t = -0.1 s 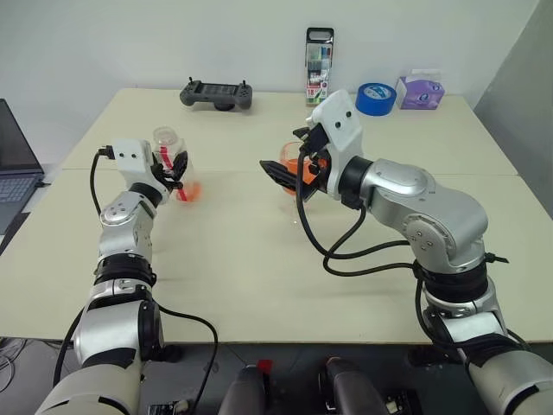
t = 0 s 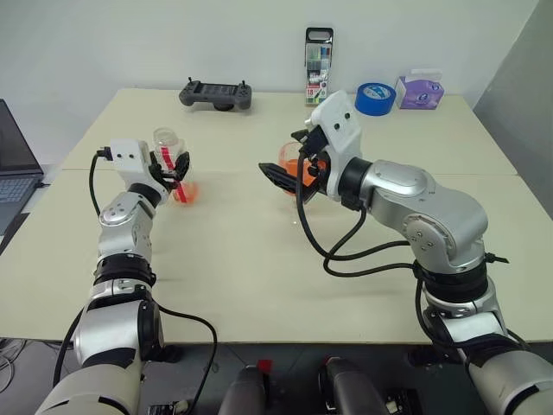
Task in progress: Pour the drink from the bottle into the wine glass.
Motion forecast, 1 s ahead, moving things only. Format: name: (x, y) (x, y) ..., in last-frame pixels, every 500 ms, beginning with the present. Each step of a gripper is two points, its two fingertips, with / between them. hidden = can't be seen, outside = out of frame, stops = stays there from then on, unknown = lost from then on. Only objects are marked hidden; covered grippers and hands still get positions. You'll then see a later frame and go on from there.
right gripper: (258, 164)/(291, 134) (266, 166)/(298, 136) (274, 168)/(304, 137)

